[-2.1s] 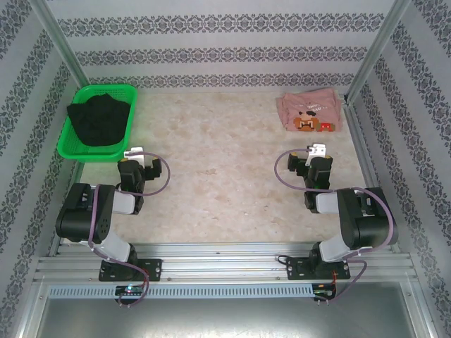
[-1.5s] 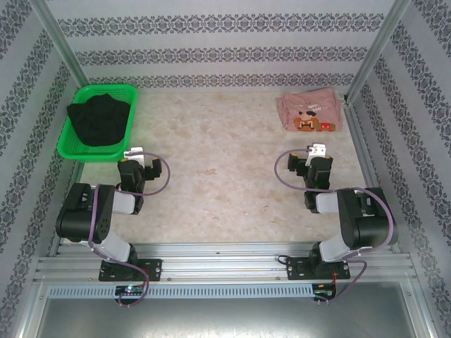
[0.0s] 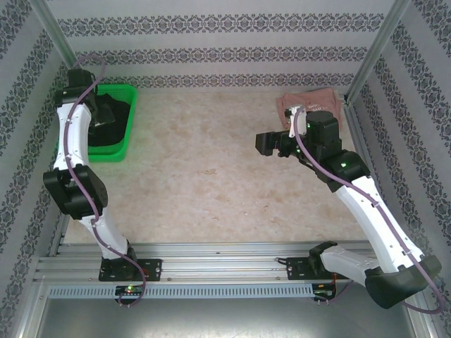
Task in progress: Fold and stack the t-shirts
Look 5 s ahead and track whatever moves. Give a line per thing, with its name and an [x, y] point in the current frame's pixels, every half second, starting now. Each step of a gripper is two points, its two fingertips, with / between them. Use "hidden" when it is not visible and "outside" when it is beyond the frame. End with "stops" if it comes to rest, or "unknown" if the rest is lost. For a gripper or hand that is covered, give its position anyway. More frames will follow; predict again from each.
black t-shirt: [99, 120] [99, 120] [99, 120] [106, 116] [138, 99] [171, 81] [210, 101] [219, 151] stops
robot's left gripper: [83, 128]/[105, 120] [93, 138]/[105, 132] [104, 140]/[112, 134] [108, 136]/[108, 136] [95, 92]/[95, 92] outside [212, 63]/[212, 63] [202, 166]/[212, 160] [187, 182]/[201, 175] [189, 199]/[201, 196] [191, 197]/[201, 194]
robot's right gripper: [258, 137]/[282, 133] [254, 140]/[277, 139] [230, 140]/[252, 138] [213, 142]/[234, 138] [213, 140]/[235, 135] [225, 129]/[247, 127] [262, 132]/[284, 138] [259, 147]/[281, 154] [242, 164]/[264, 167] [243, 164]/[264, 166] [244, 171]/[265, 172]

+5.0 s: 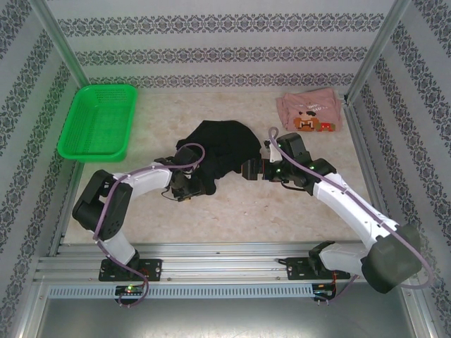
black t-shirt: [219, 151] [219, 150] [219, 151] [219, 151] [219, 151] [219, 151] [219, 152] [220, 154] [224, 156] [220, 166] [213, 173]
robot's left gripper: [191, 197]/[201, 194] [205, 170]/[213, 168] [197, 161]/[209, 159] [195, 175]/[208, 180] [194, 183]/[205, 191] [203, 176]/[207, 179] [202, 158]/[202, 158] [184, 150]/[184, 150] [158, 148]/[158, 148] [155, 149]/[156, 149] [151, 157]/[152, 157]
robot's right gripper: [244, 171]/[265, 172] [244, 178]/[265, 179] [248, 173]/[269, 175] [250, 172]/[271, 174] [251, 173]/[271, 175] [251, 175]/[272, 178] [247, 171]/[268, 174] [249, 159]/[250, 159] [271, 131]/[272, 131] [245, 147]/[248, 147] [245, 154]/[256, 157]

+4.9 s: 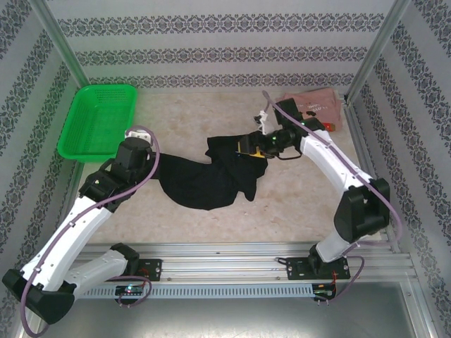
black t-shirt: [213, 173] [213, 173] [213, 173] [214, 172] [219, 170] [205, 173] [193, 172] [195, 174] [196, 175] [197, 175] [202, 177]
robot's left gripper: [151, 156]/[152, 156] [153, 160]/[153, 160] [153, 160]/[153, 160] [146, 160]/[147, 160] [143, 157]/[143, 157] [147, 136]/[147, 136] [149, 103]/[149, 103] [142, 137]/[142, 137] [145, 147]/[145, 147] [142, 151]/[142, 151] [141, 156]/[142, 156]
robot's right gripper: [239, 150]/[250, 153] [249, 205]/[262, 203] [245, 195]/[253, 194] [265, 158]/[266, 158] [275, 154]/[276, 154] [225, 185]/[225, 185] [184, 184]/[192, 196] [234, 124]/[245, 131] [221, 131]/[233, 133] [217, 142]/[226, 141] [250, 155]/[251, 155]

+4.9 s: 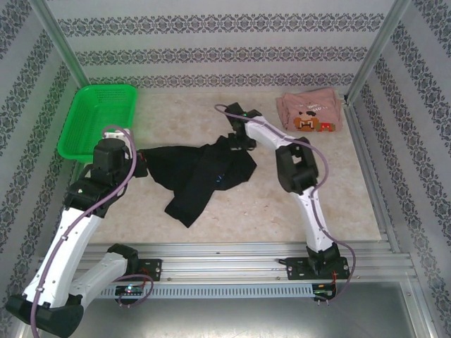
black t-shirt: [199, 176] [214, 181] stops
robot's left gripper: [140, 154]/[140, 154] [154, 149]/[154, 149] [158, 151]/[158, 151] [157, 154]/[157, 154] [156, 154]/[157, 154] [156, 155]/[157, 155] [156, 157]/[156, 157] [152, 149]/[152, 149] [147, 140]/[148, 140] [155, 148]/[155, 148] [157, 151]/[157, 151]
robot's right gripper: [240, 148]/[241, 148] [263, 156]/[264, 156] [262, 185]/[274, 188] [272, 158]/[283, 163] [269, 160]/[278, 165] [262, 155]/[269, 160] [264, 156]/[267, 158] [274, 130]/[275, 130] [286, 116]/[290, 119] [253, 137]/[263, 140] [251, 139]/[261, 140]

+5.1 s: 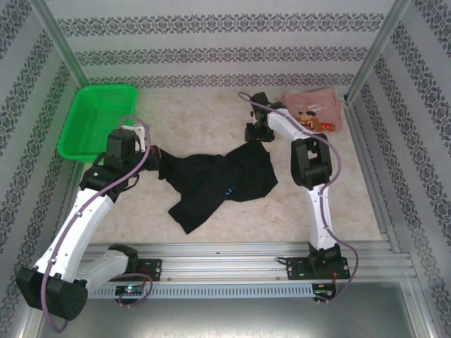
black t-shirt: [216, 182] [216, 182] [216, 182] [216, 182] [216, 161] [209, 152] [216, 159] [224, 166] [232, 173] stops
robot's left gripper: [157, 151]/[157, 151] [157, 152]/[157, 152] [156, 153]/[156, 153] [155, 154]/[155, 154] [150, 117]/[150, 117] [127, 75]/[128, 75] [140, 115]/[140, 115] [147, 150]/[148, 150] [150, 155]/[150, 155] [160, 158]/[161, 158] [172, 157]/[172, 157]
robot's right gripper: [251, 140]/[261, 140] [253, 138]/[263, 138] [252, 139]/[260, 139] [259, 140]/[260, 140] [290, 94]/[290, 94] [326, 71]/[326, 72] [318, 147]/[318, 147] [304, 170]/[315, 178] [262, 117]/[274, 120] [246, 116]/[258, 118] [241, 124]/[251, 125]

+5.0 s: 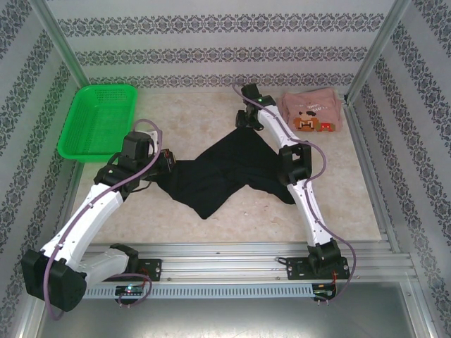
black t-shirt: [233, 173] [234, 173] [236, 174] [235, 151] [231, 127] [231, 129] [228, 131] [218, 124] [218, 139] [218, 137] [202, 127]
robot's left gripper: [172, 157]/[172, 157] [171, 156]/[171, 156] [162, 158]/[162, 158] [153, 115]/[153, 115] [114, 48]/[115, 48] [82, 37]/[82, 37] [105, 32]/[105, 32] [32, 25]/[33, 25] [32, 22]/[32, 22] [41, 2]/[41, 2] outside
robot's right gripper: [242, 124]/[252, 125] [249, 127]/[249, 127] [272, 132]/[273, 133] [304, 102]/[304, 103] [373, 53]/[374, 53] [387, 55]/[387, 56] [374, 68]/[375, 68] [387, 55]/[387, 56] [397, 54]/[397, 54] [389, 47]/[389, 47] [401, 50]/[401, 51]

